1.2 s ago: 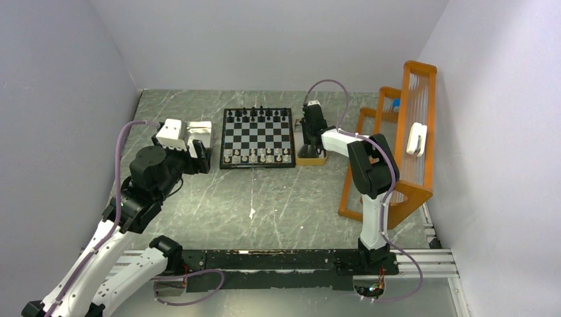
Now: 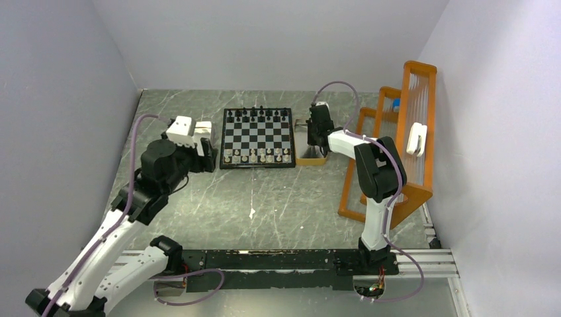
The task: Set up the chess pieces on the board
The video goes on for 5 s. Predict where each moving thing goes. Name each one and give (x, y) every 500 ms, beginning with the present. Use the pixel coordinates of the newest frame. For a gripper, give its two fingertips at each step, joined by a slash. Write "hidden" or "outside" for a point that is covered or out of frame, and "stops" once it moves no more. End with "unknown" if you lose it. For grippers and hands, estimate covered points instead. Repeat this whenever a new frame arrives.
robot's left gripper: (194, 145)/(217, 149) (231, 134)/(248, 136) (272, 134)/(281, 134) (291, 124)/(298, 125) (296, 126)/(302, 127) (300, 125)/(303, 125) (301, 127)/(301, 127) (286, 123)/(288, 123) (258, 139)/(259, 139) (247, 142)/(249, 142) (247, 147)/(248, 148)
robot's right gripper: (312, 139)/(313, 139) (310, 128)/(312, 129) (304, 121)/(305, 121) (301, 120)/(302, 120) (301, 119)/(302, 119) (301, 119)/(302, 119) (301, 119)/(304, 120) (297, 111)/(316, 116) (301, 123)/(321, 126) stops

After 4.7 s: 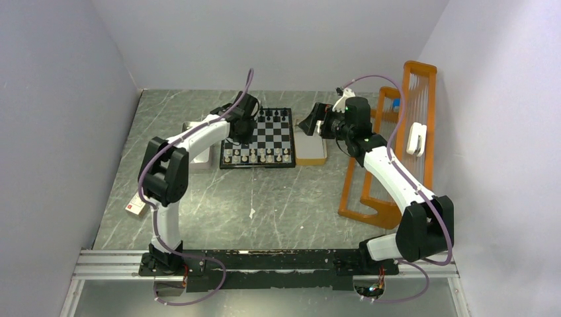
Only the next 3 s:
robot's left gripper: (247, 143)/(248, 143) (247, 148)/(248, 148) (245, 151)/(246, 152) (246, 151)/(247, 152) (244, 151)/(247, 152) (245, 146)/(250, 147) (237, 107)/(261, 113)

